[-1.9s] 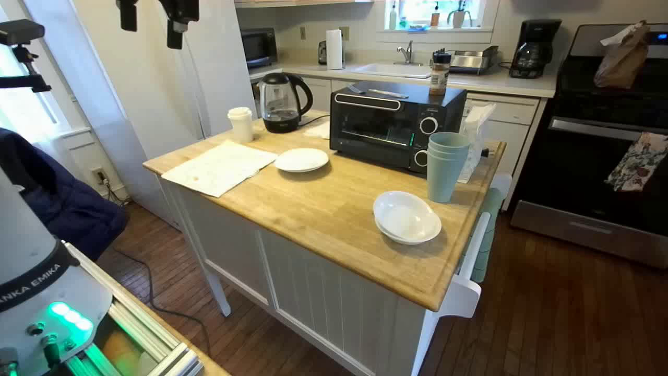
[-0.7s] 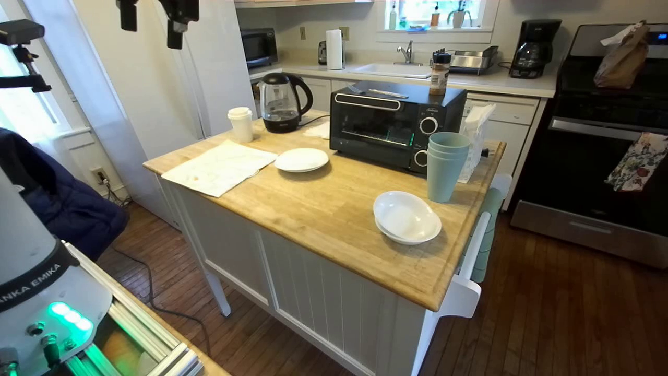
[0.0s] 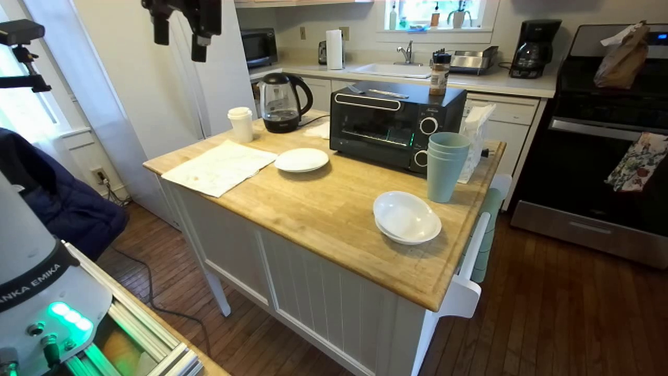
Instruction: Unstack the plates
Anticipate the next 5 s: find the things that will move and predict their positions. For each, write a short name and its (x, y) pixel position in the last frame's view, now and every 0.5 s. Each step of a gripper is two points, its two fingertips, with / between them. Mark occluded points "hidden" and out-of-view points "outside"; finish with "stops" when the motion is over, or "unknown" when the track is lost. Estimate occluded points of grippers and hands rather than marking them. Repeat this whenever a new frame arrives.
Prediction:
gripper: (200, 61)/(167, 46) (246, 104)/(222, 84) (271, 126)/(251, 102) (283, 138)/(265, 112) (291, 143)/(275, 117) (307, 170)/(297, 142) (310, 178)/(301, 151) (309, 181)/(302, 155) (311, 181)/(304, 158) (311, 179)/(306, 162) (309, 174)/(308, 168)

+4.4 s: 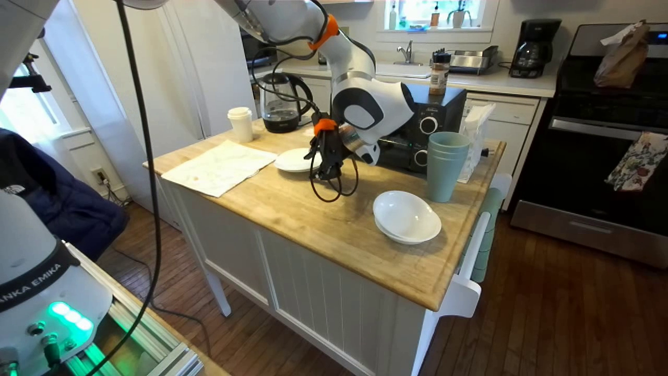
white plate: (302, 159) (302, 158) (303, 157) (304, 157) (304, 157) (299, 157) (292, 160) (284, 166) (280, 171) (278, 176) (276, 180)
gripper: (311, 179)/(306, 161) (310, 175)/(307, 166) (309, 167)/(309, 165) (310, 167)/(310, 165) (311, 167)/(310, 165) (306, 165)/(305, 164) (303, 171)/(303, 170) (301, 174)/(300, 172) (298, 177)/(297, 176) (296, 180)/(295, 178) (297, 184)/(296, 183)

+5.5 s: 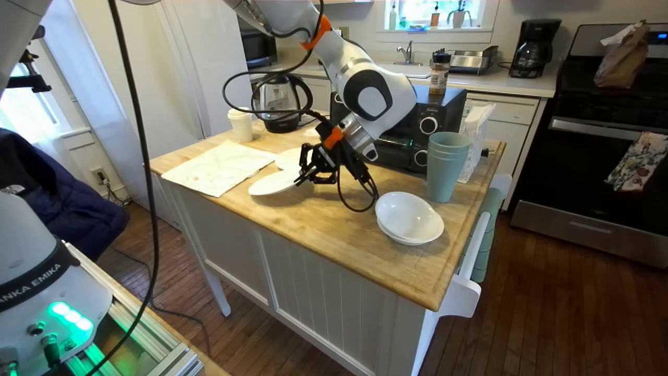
gripper: (297, 186)/(296, 185) (295, 184)/(294, 183) (291, 182)/(290, 181) (294, 188)/(286, 179) (301, 192)/(283, 172) (299, 190)/(279, 168) (294, 189)/(275, 168) (294, 188)/(273, 167) (290, 188)/(269, 166) (288, 187)/(267, 165) (301, 169)/(277, 150)

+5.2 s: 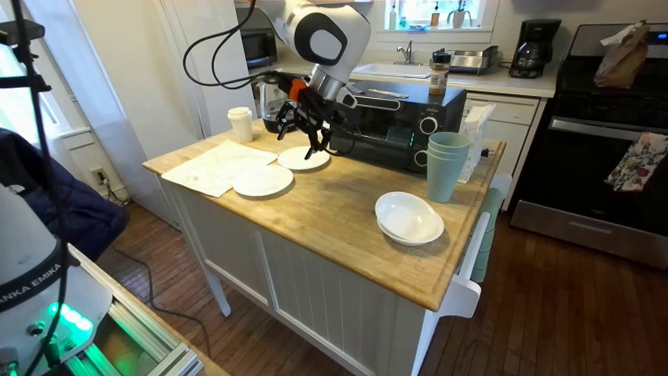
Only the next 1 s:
gripper: (306, 160)/(281, 142) (307, 140)/(279, 129) (298, 133)/(271, 125)

